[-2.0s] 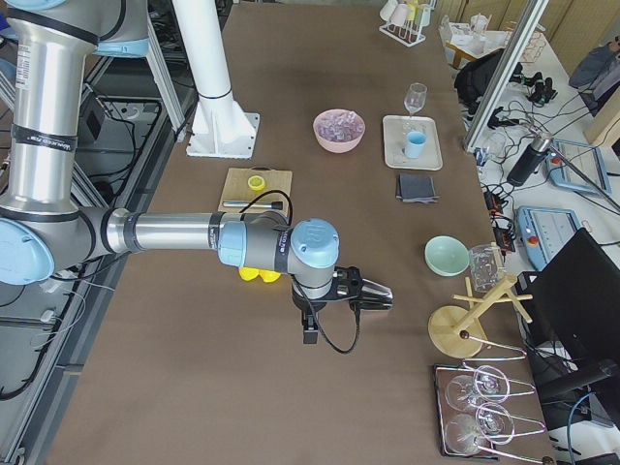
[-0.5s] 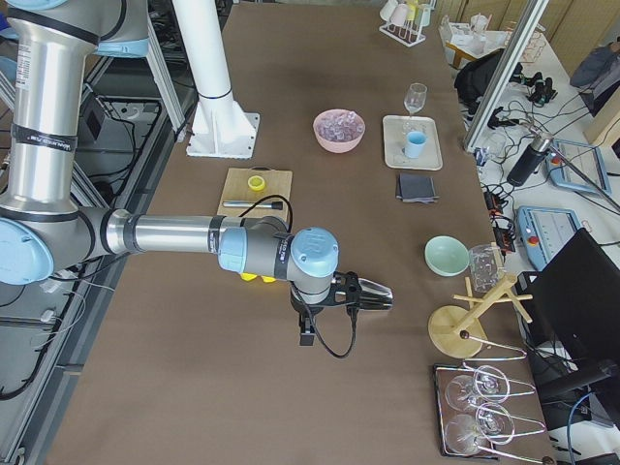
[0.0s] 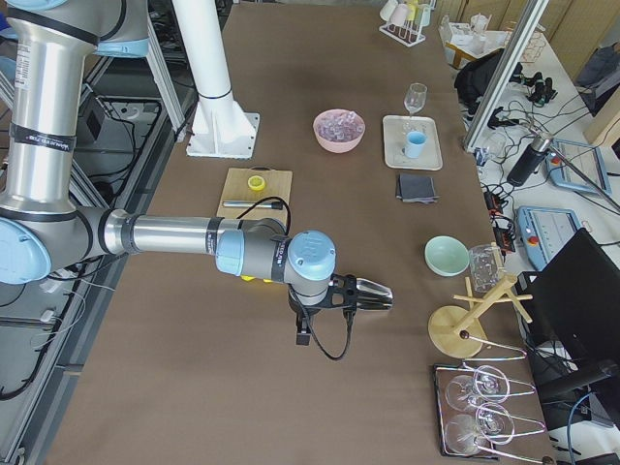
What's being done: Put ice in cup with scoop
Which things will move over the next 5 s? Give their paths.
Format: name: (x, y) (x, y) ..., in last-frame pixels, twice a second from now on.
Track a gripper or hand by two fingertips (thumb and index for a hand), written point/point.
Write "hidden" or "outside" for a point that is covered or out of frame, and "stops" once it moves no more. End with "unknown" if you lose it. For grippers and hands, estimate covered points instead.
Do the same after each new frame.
metal scoop: (363, 294) (363, 294) (363, 294) (363, 294) (363, 294) (363, 294) (362, 291) (358, 286) (359, 276) (365, 262) (366, 243)
robot's left gripper: outside outside outside/(363, 1) (368, 6)/(358, 14) (360, 30)/(346, 35) (355, 46)/(337, 49) (349, 67)/(330, 67) (345, 82)/(326, 81) (348, 95)/(328, 94) (346, 105)/(326, 103) (349, 109)/(329, 108)
robot's right gripper: (305, 301)/(303, 336) (315, 295)/(310, 328) (329, 274)/(322, 303) (334, 269)/(328, 295) (331, 280)/(326, 304) (329, 284)/(325, 304) (327, 284)/(324, 301) (319, 285)/(318, 291) (321, 267)/(322, 273) (326, 262)/(328, 269) (326, 263)/(329, 269)

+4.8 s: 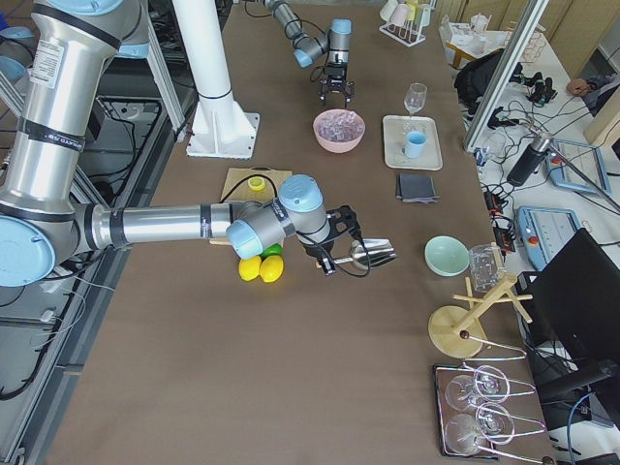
metal scoop: (367, 255) (365, 231) (353, 185) (342, 148) (336, 132) (334, 123) (334, 121) (335, 123) (335, 125) (335, 128) (336, 130)
robot's left gripper: (347, 108)/(327, 106) (351, 111)/(331, 110) (354, 113)/(334, 112) (355, 114)/(334, 113) (356, 117)/(335, 116) (354, 118)/(334, 116) (351, 119)/(331, 117) stops
robot's right gripper: (326, 265)/(329, 272) (329, 254)/(333, 259) (329, 203)/(335, 207) (325, 159)/(330, 162) (320, 136)/(326, 138) (322, 122)/(328, 123) (327, 114)/(334, 114) (328, 114)/(334, 114) (329, 121)/(335, 121) (329, 124)/(335, 124) (331, 128)/(337, 128)

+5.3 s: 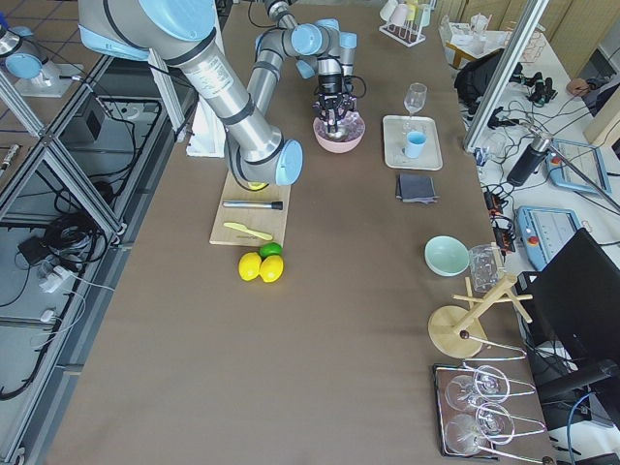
metal scoop: (337, 131) (338, 131) (339, 131) (340, 132) (340, 130) (341, 128) (342, 126) (345, 124) (354, 122) (376, 129) (397, 136)
robot's right gripper: (330, 132)/(336, 132) (330, 139)/(336, 139) (330, 143)/(335, 143) (331, 145)/(336, 144) (329, 146)/(334, 146) (328, 145)/(333, 145) (326, 149)/(331, 150) (326, 144)/(330, 146) (332, 142)/(336, 145) (349, 151)/(353, 154) (375, 157)/(379, 160)

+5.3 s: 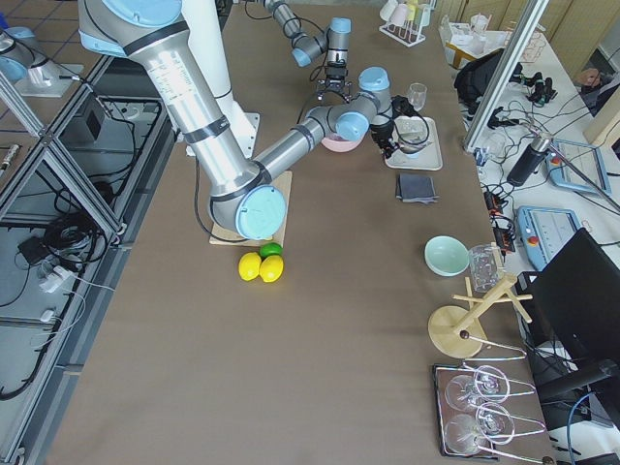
metal scoop: (410, 139) (406, 139) (402, 139) (399, 138) (406, 137) (413, 136) (408, 154) (397, 180) (381, 242) (372, 281) (368, 293)
bystander's hand: (580, 82)/(574, 80) outside outside outside outside outside outside (616, 42)/(618, 39) stops
robot's left gripper: (344, 107)/(324, 106) (341, 95)/(321, 94) (343, 85)/(323, 85) (344, 75)/(327, 78) (348, 61)/(338, 67) (359, 26)/(356, 34) outside/(360, 8) outside/(349, 1) outside/(348, 0) outside outside
robot's right gripper: (385, 154)/(389, 157) (385, 150)/(389, 153) (383, 145)/(388, 148) (382, 142)/(386, 144) (380, 141)/(385, 143) (389, 139)/(394, 141) (393, 147)/(397, 150) (362, 188)/(365, 193) (336, 248)/(337, 254) (330, 283)/(330, 290) (326, 289)/(325, 296)

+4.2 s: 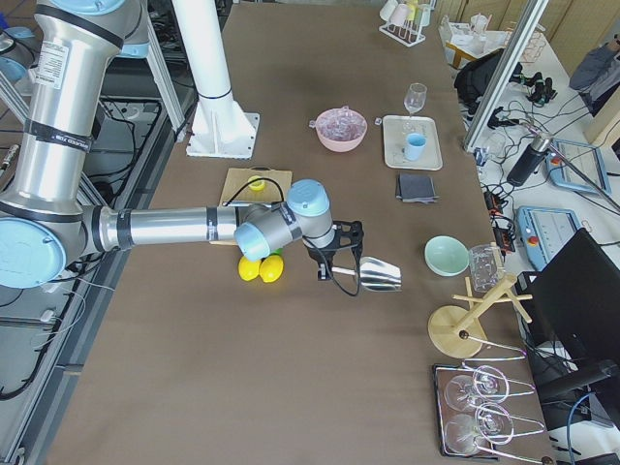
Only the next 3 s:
metal scoop: (374, 274) (370, 286) (367, 298) (363, 309) stops
robot's right gripper: (330, 268)/(330, 275) (329, 288)/(328, 295) (325, 292)/(324, 299) (323, 301)/(322, 307) (321, 297)/(319, 313) (321, 283)/(319, 313) (315, 286)/(316, 320)

